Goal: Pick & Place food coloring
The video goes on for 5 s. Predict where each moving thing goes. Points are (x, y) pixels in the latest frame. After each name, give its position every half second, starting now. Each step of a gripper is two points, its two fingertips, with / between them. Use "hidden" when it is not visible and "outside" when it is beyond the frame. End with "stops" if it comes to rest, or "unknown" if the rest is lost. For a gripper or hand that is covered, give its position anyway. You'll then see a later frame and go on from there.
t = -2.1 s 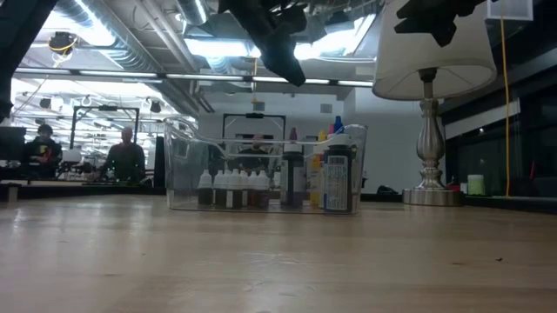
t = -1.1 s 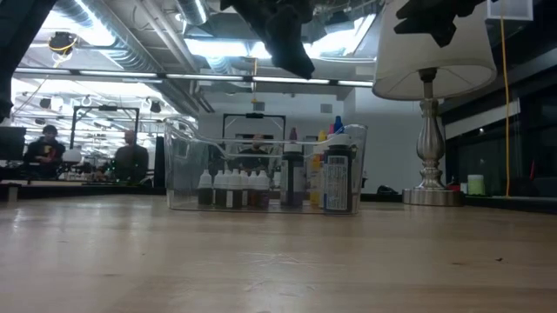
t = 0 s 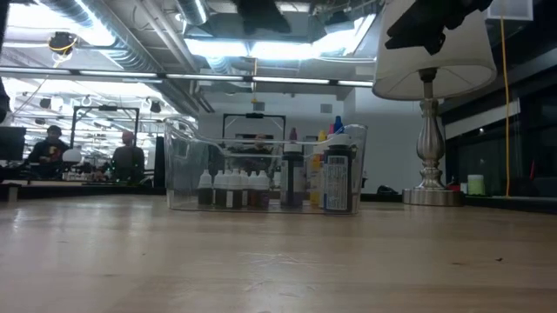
robot's left gripper: (295, 32)/(295, 32) (215, 36)/(215, 36) (168, 48)/(168, 48) (152, 70)/(152, 70) (149, 85)/(149, 85) stops
robot's right gripper: (387, 37)/(385, 48) (378, 24)/(375, 33) (377, 25)/(375, 33) (378, 25)/(375, 34) (378, 26)/(375, 34) (378, 26)/(375, 34) (371, 20)/(370, 28) (341, 35)/(342, 44) (305, 25)/(308, 30) (304, 92)/(310, 92) (320, 139)/(326, 133)

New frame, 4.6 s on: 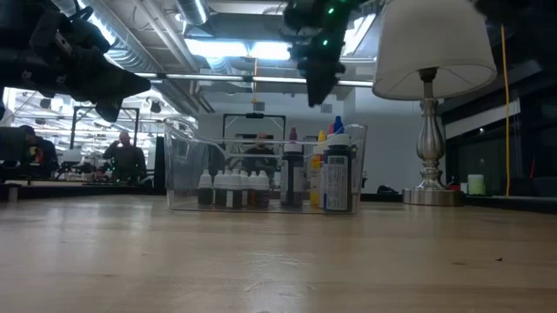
orange food coloring bottle: hidden hidden hidden hidden hidden hidden hidden hidden (299, 69) (300, 81) (293, 125)
robot's right gripper: (310, 104)/(316, 102) (328, 147)/(334, 140) (337, 160)/(344, 153) (344, 176)/(351, 169) (342, 179)/(349, 171) (341, 178)/(345, 173) (334, 172)/(338, 168) (317, 124)/(321, 122) (310, 57)/(306, 60) (315, 78)/(306, 80) (303, 119)/(294, 118)

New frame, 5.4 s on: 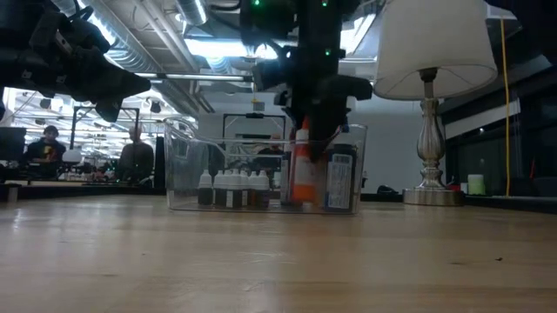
robot's right gripper: (313, 159)/(303, 157) (310, 162)/(300, 159) (314, 162)/(300, 158) (272, 74)/(266, 76) outside outside outside (461, 48)/(461, 48) (450, 78)/(450, 78) (449, 83)/(447, 84) (449, 82)/(447, 83)

